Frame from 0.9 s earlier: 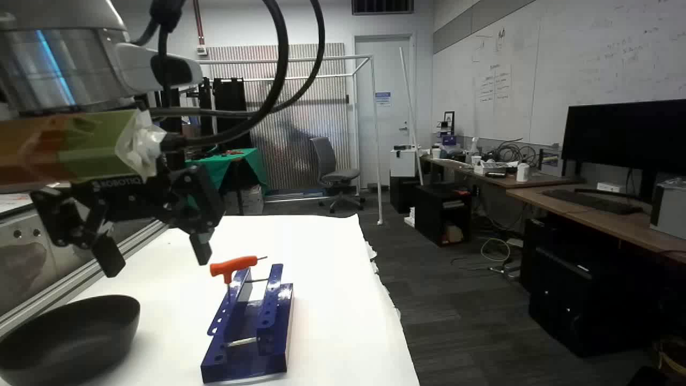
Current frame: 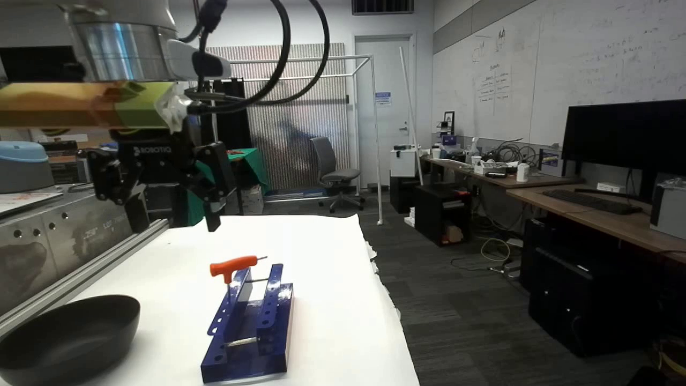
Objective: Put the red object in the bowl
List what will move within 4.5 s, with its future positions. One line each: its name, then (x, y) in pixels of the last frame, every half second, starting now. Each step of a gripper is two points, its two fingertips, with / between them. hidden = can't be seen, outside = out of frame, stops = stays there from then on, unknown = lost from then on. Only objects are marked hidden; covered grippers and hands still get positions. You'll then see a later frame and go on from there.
red T-handle hex key: (233, 274) (233, 274) (233, 274) (232, 274) (231, 273) (220, 253) (171, 222) (102, 249) (81, 297) (114, 315)
gripper: (212, 229)/(144, 232) (234, 246)/(187, 241) (249, 254)/(211, 246) (254, 267)/(221, 257) (242, 277)/(230, 273) (233, 258)/(225, 255) (170, 191)/(160, 189) (108, 234)/(98, 228) (95, 302)/(85, 296) (111, 322)/(85, 308)

